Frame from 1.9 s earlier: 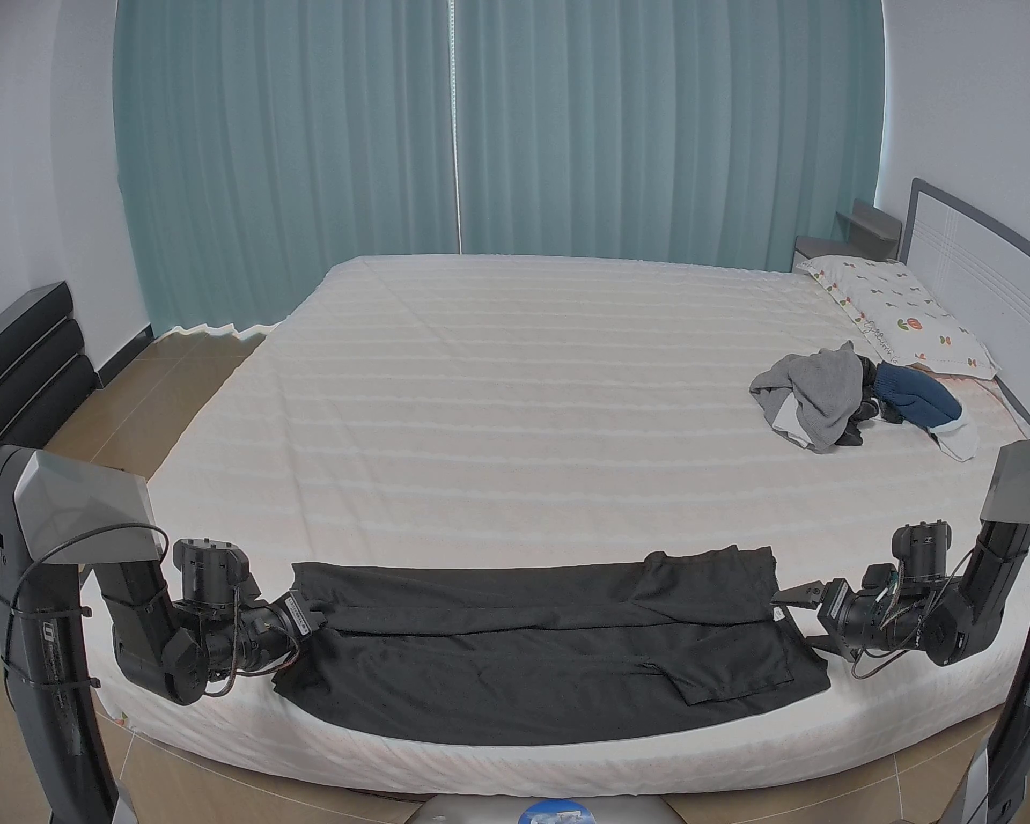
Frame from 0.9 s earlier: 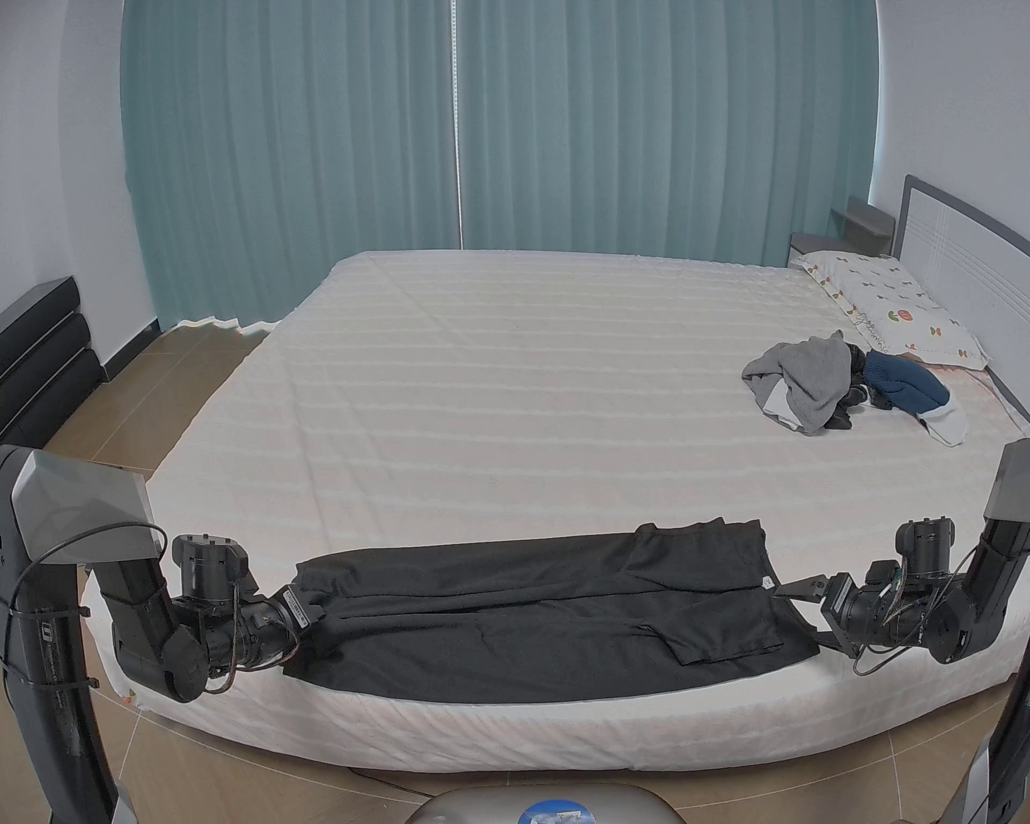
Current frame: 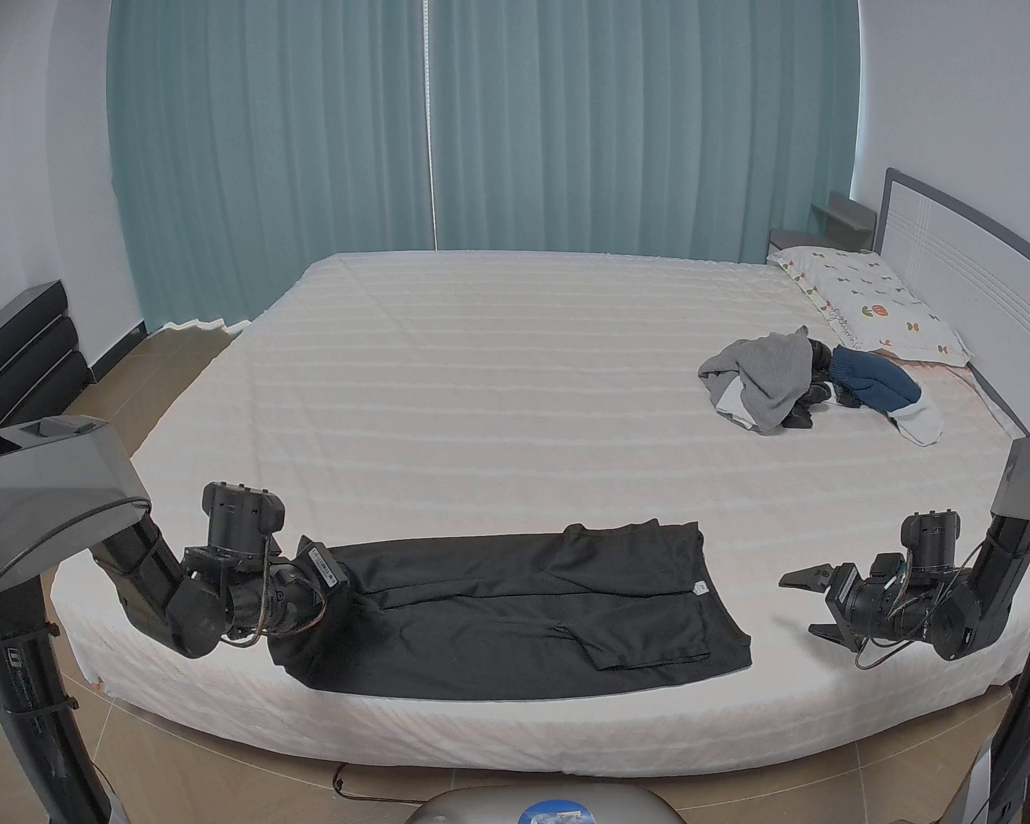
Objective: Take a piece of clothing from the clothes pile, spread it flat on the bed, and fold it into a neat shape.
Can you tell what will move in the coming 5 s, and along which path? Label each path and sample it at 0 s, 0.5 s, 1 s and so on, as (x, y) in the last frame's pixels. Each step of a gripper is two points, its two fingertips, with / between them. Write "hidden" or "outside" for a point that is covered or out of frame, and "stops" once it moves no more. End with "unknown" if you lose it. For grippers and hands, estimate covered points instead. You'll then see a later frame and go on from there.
black shirt: (515, 613) (480, 615) (435, 616) (418, 624) (422, 624) (432, 623) (483, 624) (516, 629) (548, 633) (589, 638) (622, 641)
robot's left gripper: (346, 583)/(350, 580) (404, 542)/(408, 538) (473, 540)/(478, 536) (482, 570)/(522, 545) (443, 570)/(509, 517) (383, 577)/(421, 500) (358, 618)/(389, 544) (357, 624)/(387, 551) stops
robot's right gripper: (786, 574)/(814, 620) (785, 575)/(813, 621) (783, 576)/(811, 622) (781, 577)/(810, 622) (780, 579)/(808, 624) (774, 582)/(804, 626) (772, 586)/(803, 629) (754, 593)/(790, 633) (718, 588)/(768, 621) (635, 596)/(707, 612) (664, 604)/(735, 607)

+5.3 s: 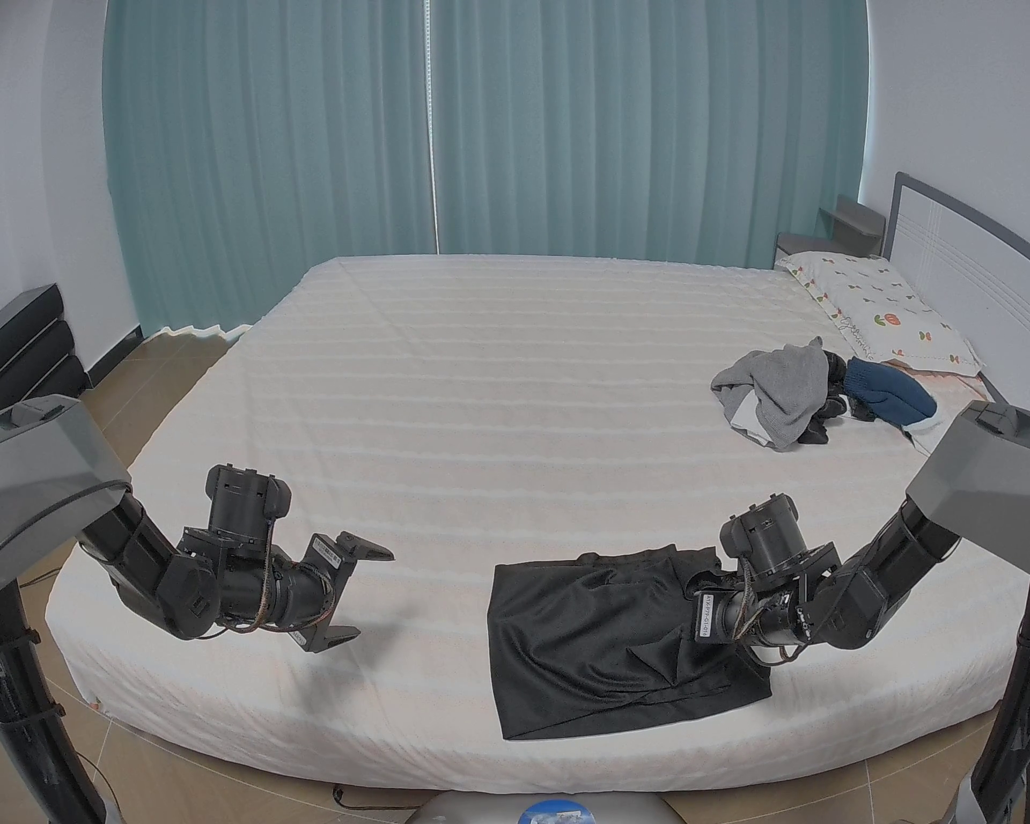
black shirt: (623, 642) (623, 642) (623, 642) (623, 642) (623, 642) (623, 642) (623, 642) (616, 642) (600, 642) (583, 642) (574, 649)
robot's left gripper: (357, 630)/(390, 558) (358, 630)/(390, 559) (357, 630)/(390, 559) (357, 631)/(390, 559) (357, 631)/(390, 559) (357, 630)/(390, 559) (358, 631)/(390, 559) (358, 631)/(390, 559) (363, 616)/(394, 543) (370, 608)/(402, 536) (390, 595)/(443, 544)
robot's right gripper: (709, 614)/(716, 614) (754, 640)/(758, 640) (784, 650)/(789, 650) (759, 608)/(820, 616) (702, 544)/(762, 566) (633, 553)/(688, 591) (642, 537)/(694, 575) (696, 512)/(741, 550) (700, 513)/(741, 551) (697, 511)/(739, 549) (687, 518)/(730, 555)

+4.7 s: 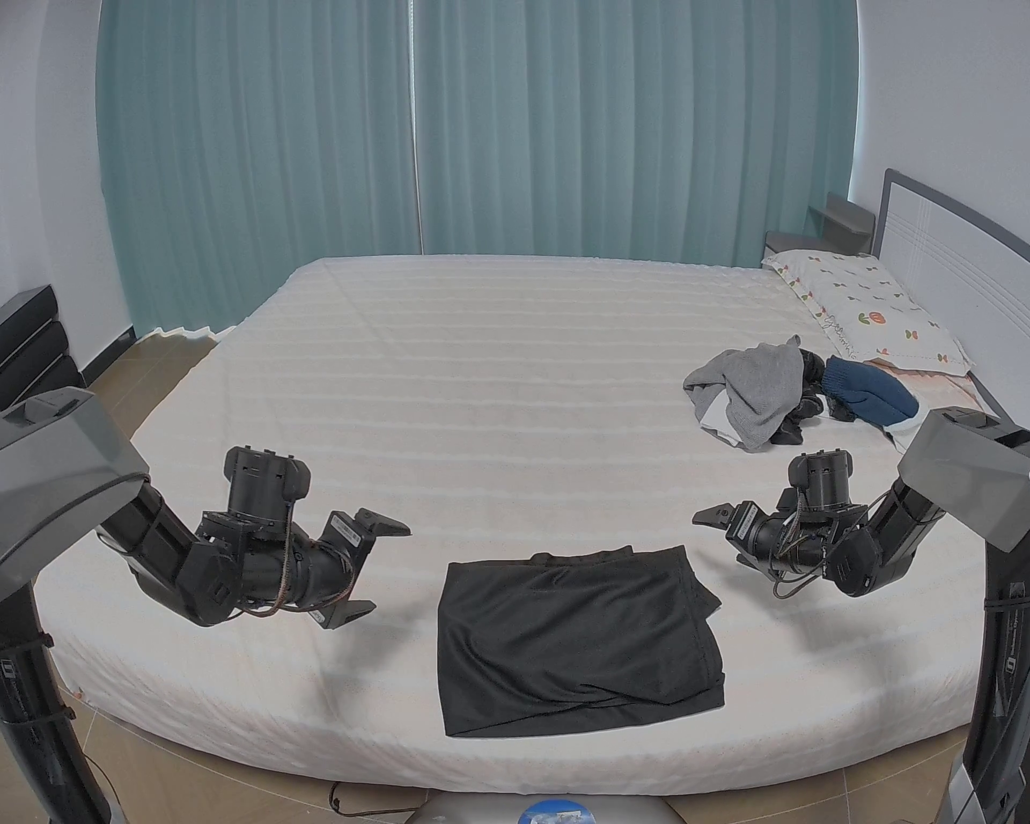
robot's left gripper: (376, 604)/(412, 535) (413, 589)/(470, 545) (443, 579)/(465, 562) (439, 576)/(442, 574) (434, 581)/(437, 578) (428, 581)/(431, 579) (425, 583)/(429, 580) (403, 603)/(454, 555) stops
robot's right gripper: (695, 512)/(737, 550) (684, 519)/(727, 556) (679, 521)/(723, 558) (658, 528)/(703, 560) (647, 535)/(691, 562) (673, 544)/(675, 545) (679, 536)/(685, 539) (674, 529)/(716, 556) (693, 625)/(734, 634) (658, 648)/(703, 650) (692, 660)/(695, 660)

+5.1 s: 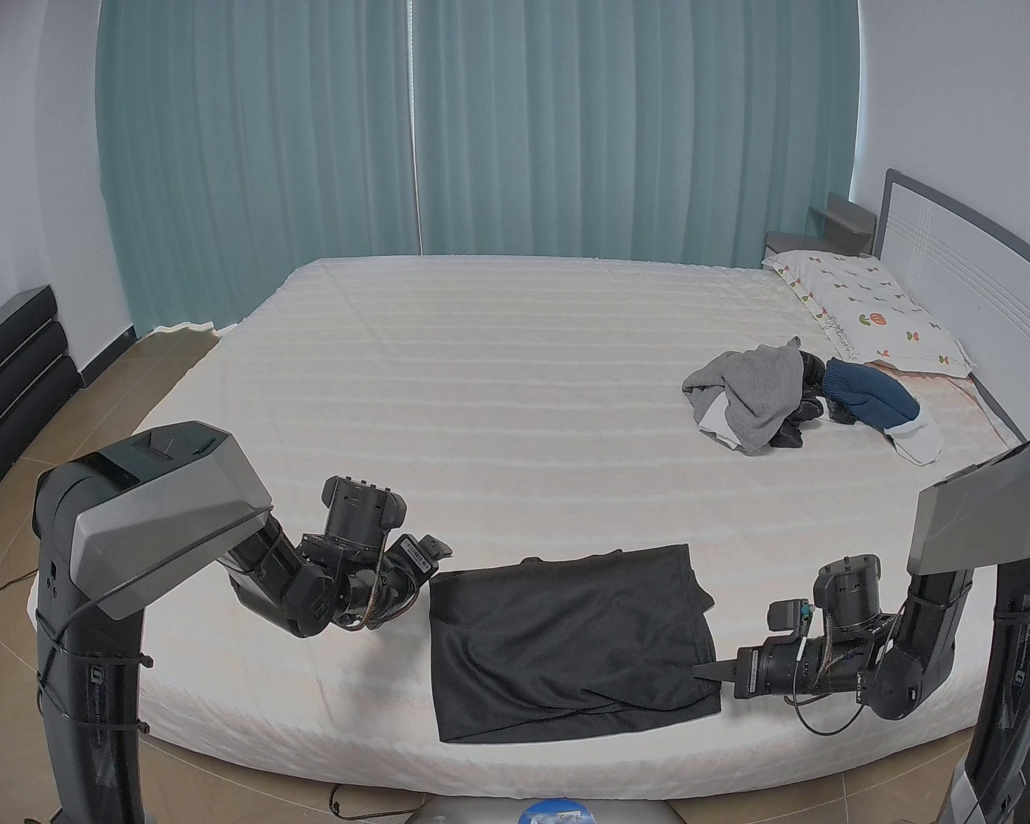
robot's left gripper: (397, 602)/(447, 553) (397, 602)/(447, 553) (397, 602)/(447, 553) (399, 602)/(450, 553) (402, 606)/(454, 558) (403, 604)/(454, 556) (402, 604)/(454, 556) (411, 590)/(462, 542) (437, 588)/(479, 557) (447, 567)/(450, 565) (444, 565)/(448, 563)
robot's right gripper: (700, 661)/(702, 660) (719, 654)/(721, 654) (717, 664)/(732, 660) (682, 580)/(724, 586) (658, 524)/(696, 550) (675, 543)/(678, 545) (692, 531)/(693, 532) (693, 531)/(694, 532) (692, 532)/(694, 533) (692, 529)/(694, 530) (692, 521)/(694, 523)

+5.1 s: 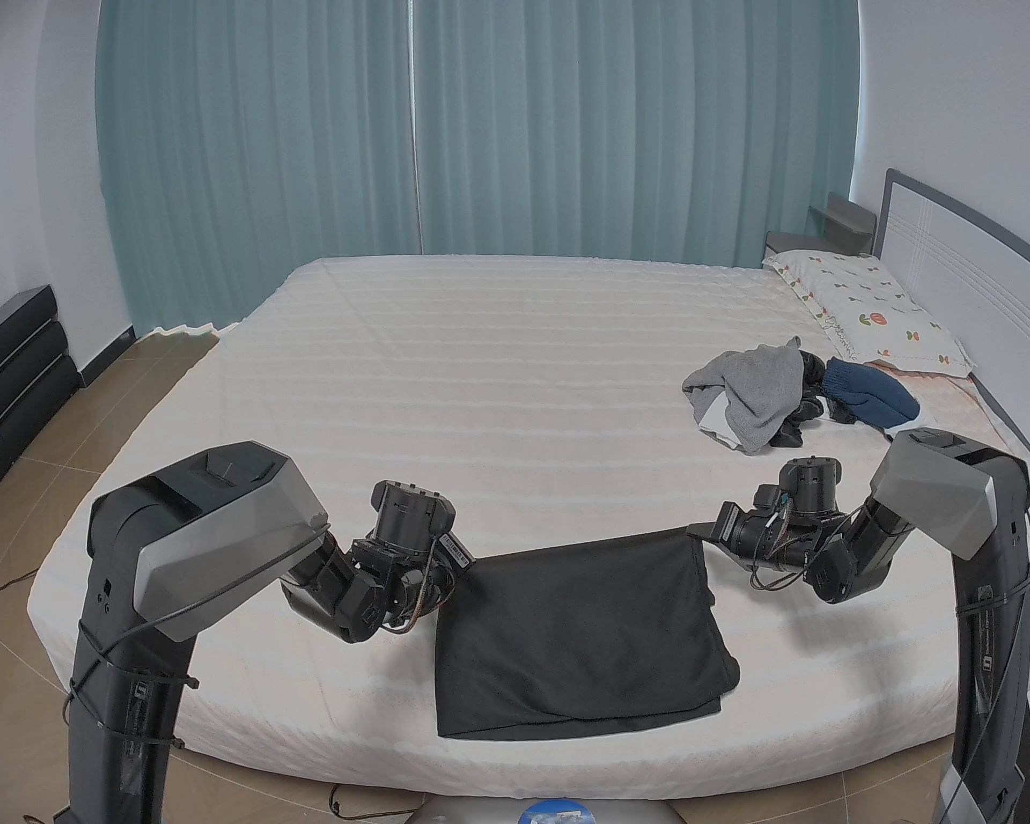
robot's left gripper: (445, 565)/(448, 563) (424, 585)/(473, 543) (420, 611)/(473, 567) (428, 635)/(490, 602) (455, 628)/(475, 619) (455, 620)/(459, 618) (446, 613)/(450, 612) (438, 609)/(442, 607) (436, 608)/(440, 607) (432, 603)/(436, 602) (430, 602)/(434, 601)
robot's right gripper: (691, 522)/(693, 524) (670, 515)/(704, 542) (678, 504)/(712, 538) stops

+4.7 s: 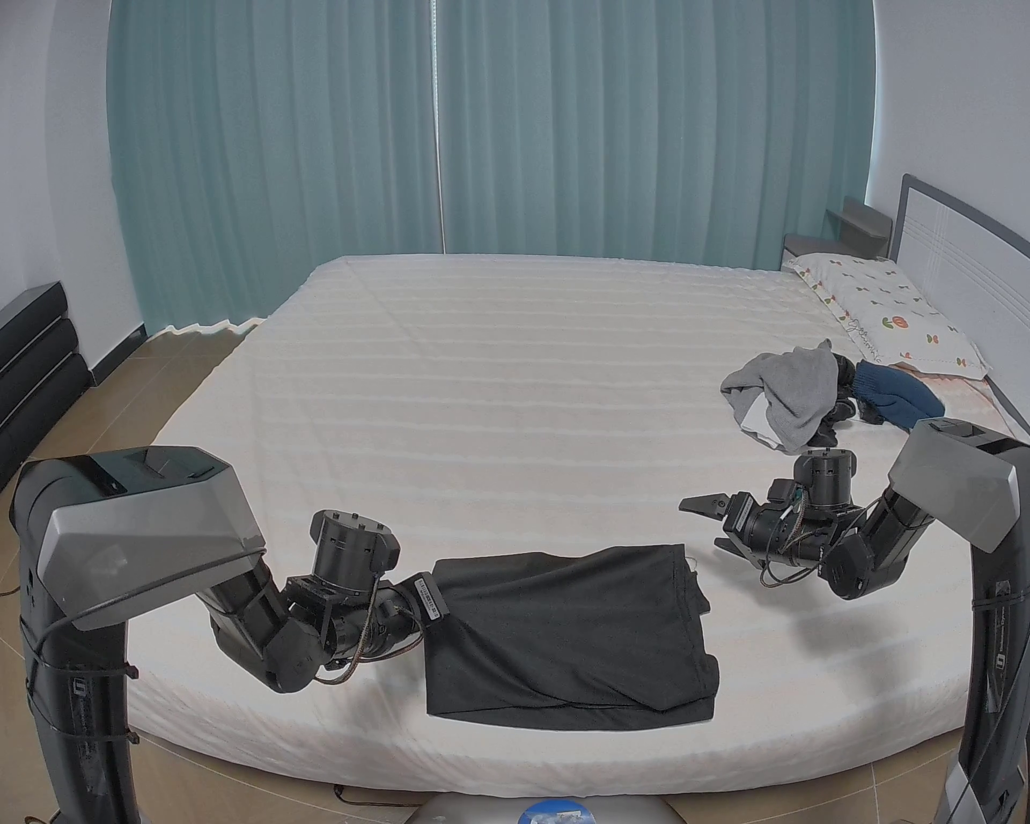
robot's left gripper: (431, 603)/(435, 601) (429, 603)/(433, 601) (429, 604)/(433, 602) (434, 610)/(438, 608) (405, 624)/(469, 593) (388, 599)/(449, 563) (289, 498)/(352, 447) (102, 481)/(158, 428) outside/(11, 538) outside outside/(25, 648)
robot's right gripper: (685, 498)/(718, 534) (683, 500)/(717, 535) (683, 500)/(717, 535) (683, 499)/(717, 534) (684, 499)/(717, 535) (692, 498)/(730, 531) (745, 449)/(789, 480) (857, 440)/(894, 462) (949, 555)/(979, 541) (970, 704)/(1017, 642) (987, 665)/outside

